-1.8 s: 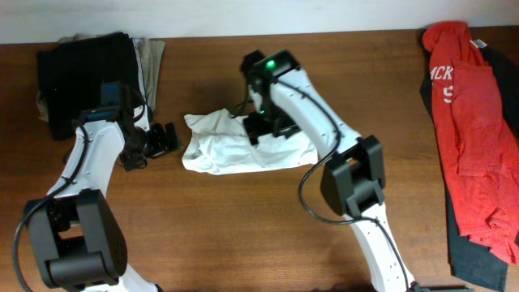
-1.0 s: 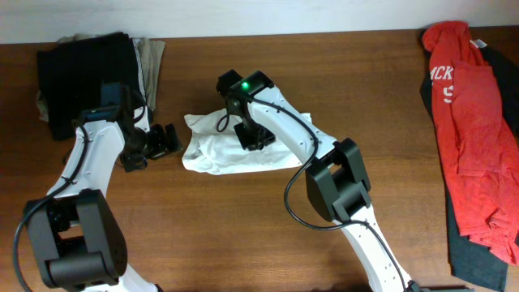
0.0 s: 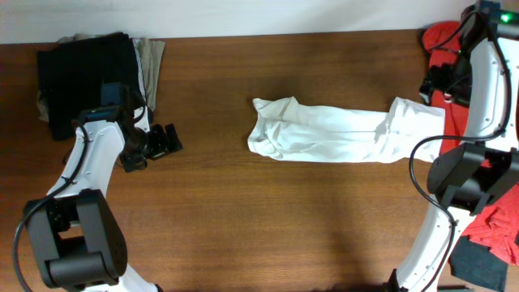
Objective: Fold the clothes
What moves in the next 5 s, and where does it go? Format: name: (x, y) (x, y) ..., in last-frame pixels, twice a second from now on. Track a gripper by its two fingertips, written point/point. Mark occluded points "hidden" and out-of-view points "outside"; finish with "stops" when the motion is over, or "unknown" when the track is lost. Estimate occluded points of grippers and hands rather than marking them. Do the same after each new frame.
white garment: (345, 133) (345, 133) (345, 133) (315, 132) (285, 132) (254, 135) (242, 135) stops
robot's left gripper: (147, 162)/(180, 147) (235, 124)/(266, 129) (286, 115)/(286, 115) (276, 134)/(277, 134) (203, 139)/(203, 139) (180, 142)/(208, 126) stops
robot's right gripper: (429, 100)/(470, 115) (397, 95)/(435, 110) (389, 94)/(427, 108) (377, 94)/(415, 106) (362, 96)/(400, 107) (282, 120)/(317, 122) (271, 136)/(297, 136) (289, 128)/(303, 129) (269, 123)/(302, 124) (279, 126)/(301, 127) (299, 125)/(306, 126)

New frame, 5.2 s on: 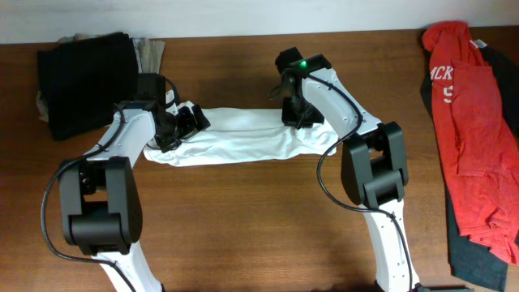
white garment: (242, 135) (238, 135) (231, 135) (224, 136) (223, 140) (221, 144) stops
robot's left gripper: (179, 143)/(207, 126) (178, 143)/(206, 126) (178, 143)/(206, 126) (178, 143)/(206, 126) (176, 146)/(205, 131) (194, 155)/(225, 148) (200, 156)/(232, 152) (128, 163)/(161, 144) (140, 165)/(169, 150) (144, 155)/(172, 144) (146, 155)/(172, 147)
robot's right gripper: (303, 126)/(304, 126) (294, 113)/(294, 113) (261, 120)/(261, 120) (238, 122)/(242, 122) (259, 118)/(289, 119) (291, 140)/(292, 140) (310, 152)/(310, 152) (365, 117)/(401, 132) (393, 118)/(426, 136) stops

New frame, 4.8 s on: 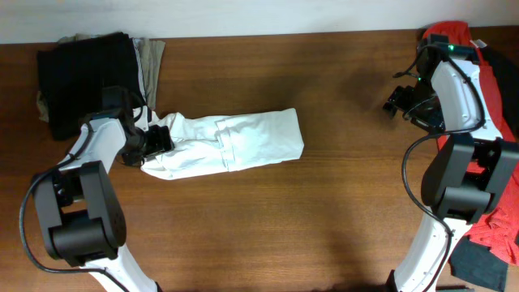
white garment: (221, 144) (221, 144) (211, 142) (232, 140) (265, 150) (277, 157) (277, 157) (285, 163) (289, 167) (293, 168) (298, 171)
robot's left gripper: (145, 156)/(172, 146) (163, 151)/(164, 151) (133, 131)/(134, 131) (226, 115)/(226, 115) (272, 138)/(280, 139) (275, 143)/(295, 147) (247, 135)/(266, 135) (297, 175)/(304, 177) (307, 169)/(325, 176) (300, 149)/(319, 155) (316, 163)/(335, 170)

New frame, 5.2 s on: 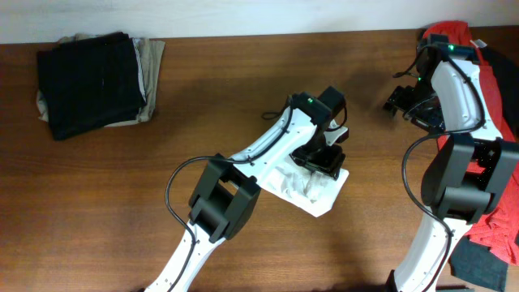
white garment: (298, 171) (298, 171) (298, 171) (298, 171) (299, 171) (254, 141) (190, 97) (153, 83) (125, 80) (101, 77) (100, 77)
robot's left gripper: (317, 169)/(337, 177) (289, 129)/(322, 135) (211, 128)/(237, 117) (267, 152)/(290, 151) (279, 155)/(279, 155) (232, 132)/(232, 132) (174, 84)/(175, 84) (130, 55)/(130, 55) (81, 66)/(84, 66) (40, 89)/(76, 74) (59, 80)/(91, 59)
robot's right gripper: (393, 118)/(426, 136) (393, 118)/(426, 136) (393, 118)/(426, 136) (393, 118)/(426, 136) (393, 118)/(426, 136) (393, 118)/(426, 136) (393, 118)/(426, 136) (393, 118)/(426, 136) (393, 118)/(426, 136) (393, 118)/(426, 136) (385, 109)/(416, 130)

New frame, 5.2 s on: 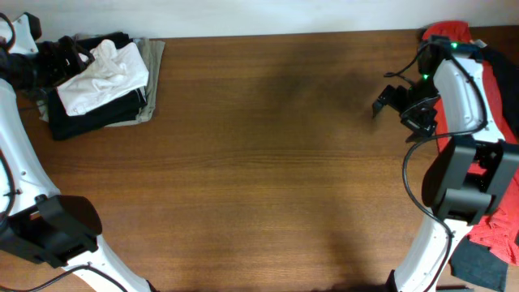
robot's left gripper: (61, 83)/(94, 61) (62, 83)/(94, 61) (62, 83)/(94, 61) (62, 82)/(94, 61) (62, 82)/(94, 61) (62, 82)/(94, 61) (62, 82)/(94, 61) (79, 88)/(111, 68) (108, 140)/(154, 133) (118, 172)/(164, 171) (124, 189)/(167, 185)
robot's right gripper: (376, 116)/(407, 139) (385, 141)/(434, 159) (389, 145)/(440, 160) (375, 161)/(416, 163) (357, 175)/(395, 171) (354, 179)/(392, 175) stops

